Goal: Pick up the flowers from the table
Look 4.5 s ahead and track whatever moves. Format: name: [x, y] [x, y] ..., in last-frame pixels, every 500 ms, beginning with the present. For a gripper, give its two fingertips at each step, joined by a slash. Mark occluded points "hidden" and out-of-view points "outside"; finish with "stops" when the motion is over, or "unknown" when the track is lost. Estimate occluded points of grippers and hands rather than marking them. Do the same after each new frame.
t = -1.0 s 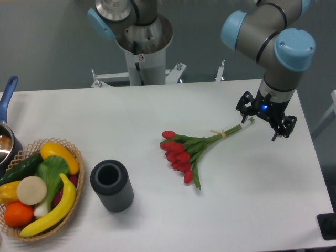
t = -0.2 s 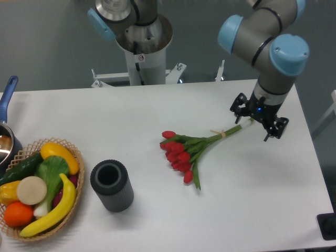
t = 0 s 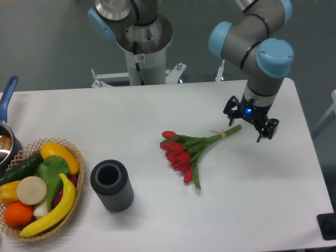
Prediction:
bouquet of red tulips: [195, 148] [195, 148] [195, 148] [195, 147] [194, 146] [194, 145] [192, 148] [210, 155] [235, 163] [253, 168]
gripper: [258, 139]/[232, 124] [236, 145]/[213, 129] [221, 153]/[200, 136] [215, 150]/[195, 133] [209, 147]/[190, 130] [206, 144]/[188, 129] [203, 144]/[194, 136] [203, 140]/[203, 140] [235, 144]/[234, 144] [260, 149]/[258, 149]

